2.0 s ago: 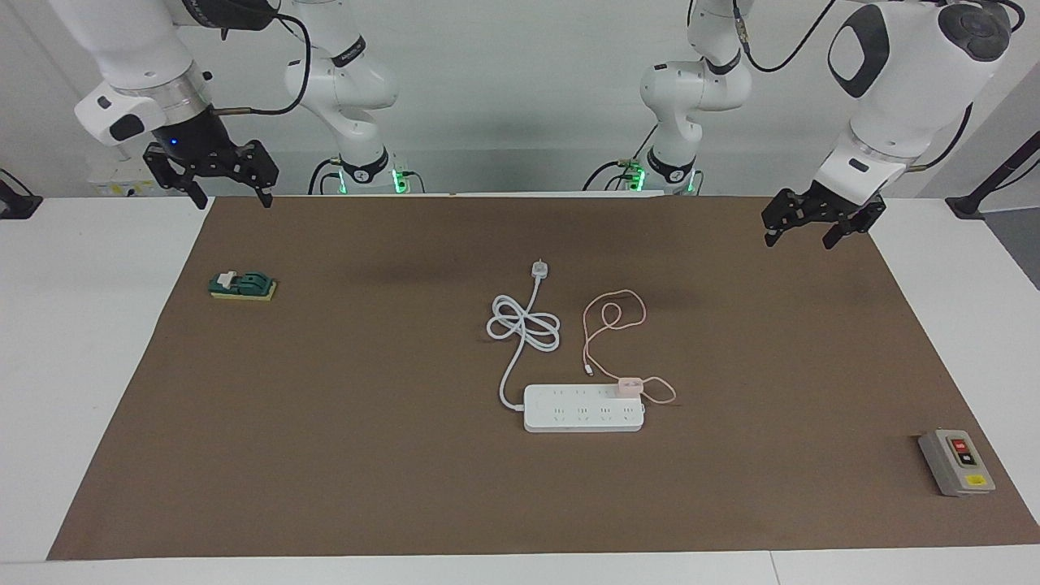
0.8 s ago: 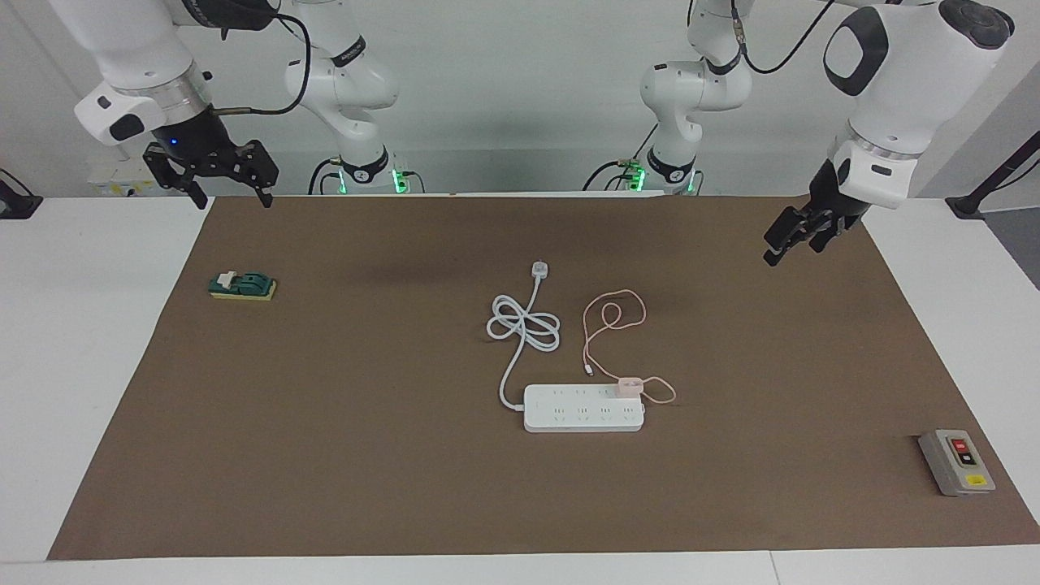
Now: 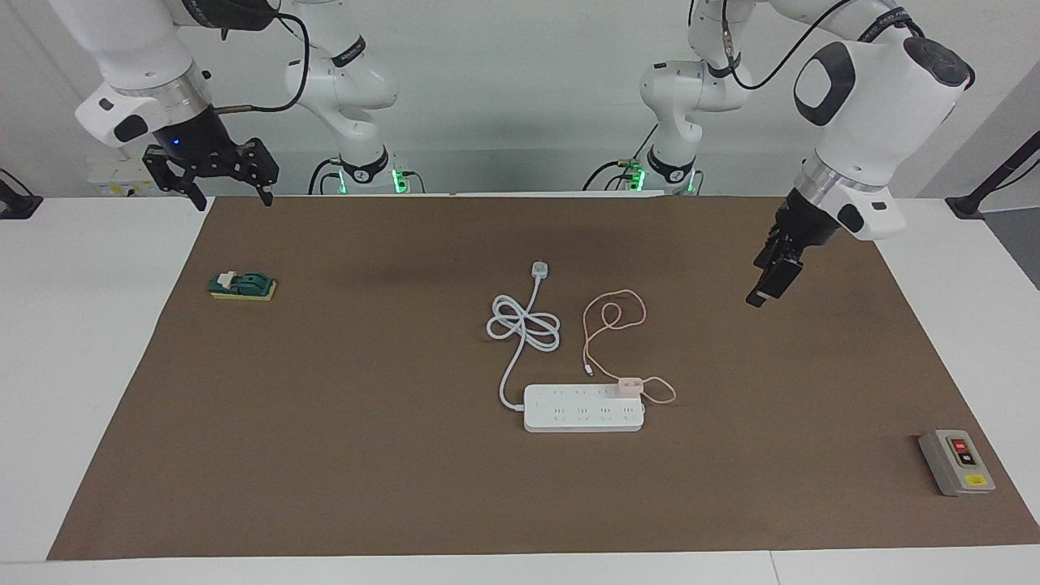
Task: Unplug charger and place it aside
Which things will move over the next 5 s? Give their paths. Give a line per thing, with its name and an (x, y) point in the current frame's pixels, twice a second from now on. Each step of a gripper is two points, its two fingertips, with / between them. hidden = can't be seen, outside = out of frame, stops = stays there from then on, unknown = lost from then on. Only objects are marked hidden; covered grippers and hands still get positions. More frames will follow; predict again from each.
robot's left gripper: (756, 302)/(761, 267) (739, 326)/(738, 288) (706, 355)/(701, 310) (684, 391)/(671, 344) (675, 399)/(658, 353) (653, 411)/(638, 366) (646, 414)/(632, 370) (640, 411)/(629, 374) (632, 400)/(628, 384) stops
robot's right gripper: (206, 206)/(267, 202) (292, 227)/(340, 236) (417, 275)/(446, 302) (506, 329)/(519, 369) (535, 362)/(541, 407) (542, 378)/(548, 424) (546, 385)/(553, 431) (550, 384)/(558, 429) (557, 379)/(566, 424) (552, 386)/(560, 430) (555, 388)/(562, 430)

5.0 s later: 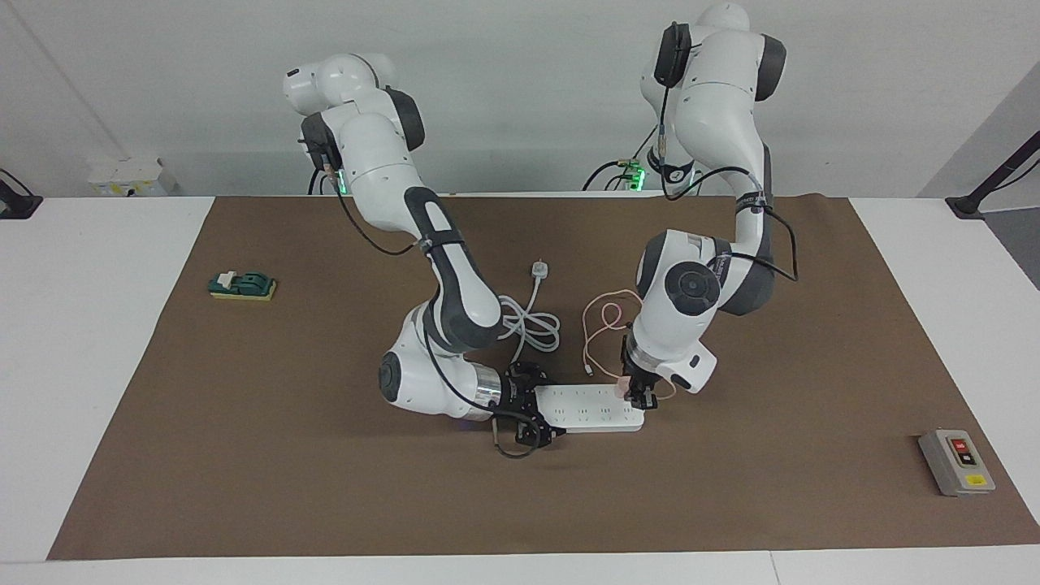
pink charger with cable: (629, 387) (629, 387) (634, 384) (680, 369) (772, 309) (839, 267) (820, 281) (767, 316) (757, 322) stops
robot's left gripper: (631, 398)/(627, 385) (631, 398)/(628, 385) (635, 395)/(632, 381) (686, 381)/(680, 367) (779, 321)/(775, 306) (840, 280)/(844, 267) (806, 283)/(820, 279) (766, 308)/(794, 304) (769, 298)/(814, 291) (780, 263)/(830, 258) (786, 220)/(838, 216)
robot's right gripper: (555, 388)/(562, 430) (555, 388)/(562, 430) (555, 388)/(562, 430) (555, 388)/(562, 430) (562, 387)/(570, 431) (562, 385)/(571, 428) (515, 373)/(523, 420) (424, 341)/(434, 388) (316, 307)/(344, 335) (218, 291)/(271, 294) (169, 210)/(233, 209)

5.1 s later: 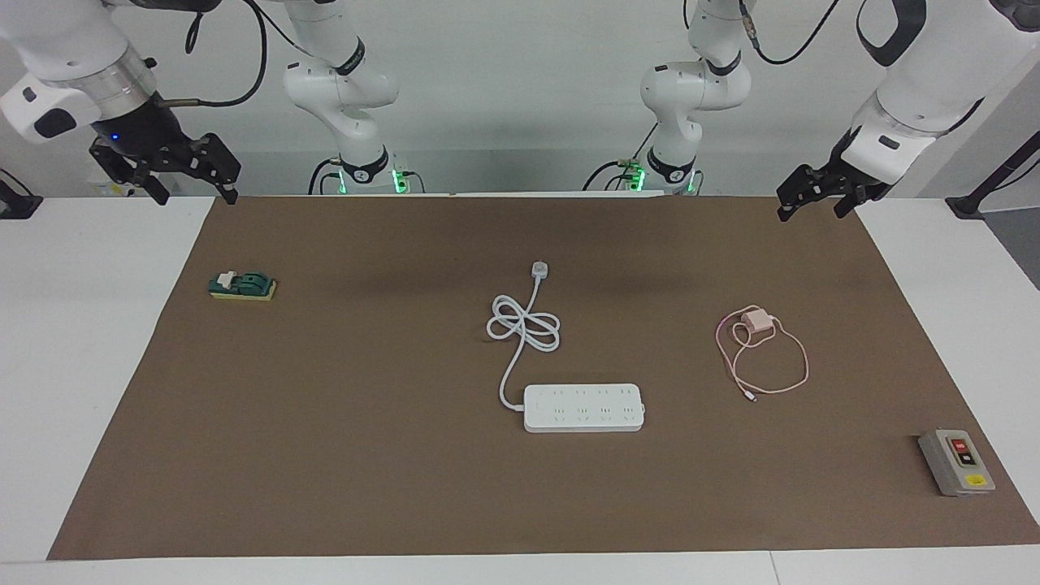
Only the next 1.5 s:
robot's right gripper: (167, 200)/(231, 200) (184, 206)/(244, 206) stops

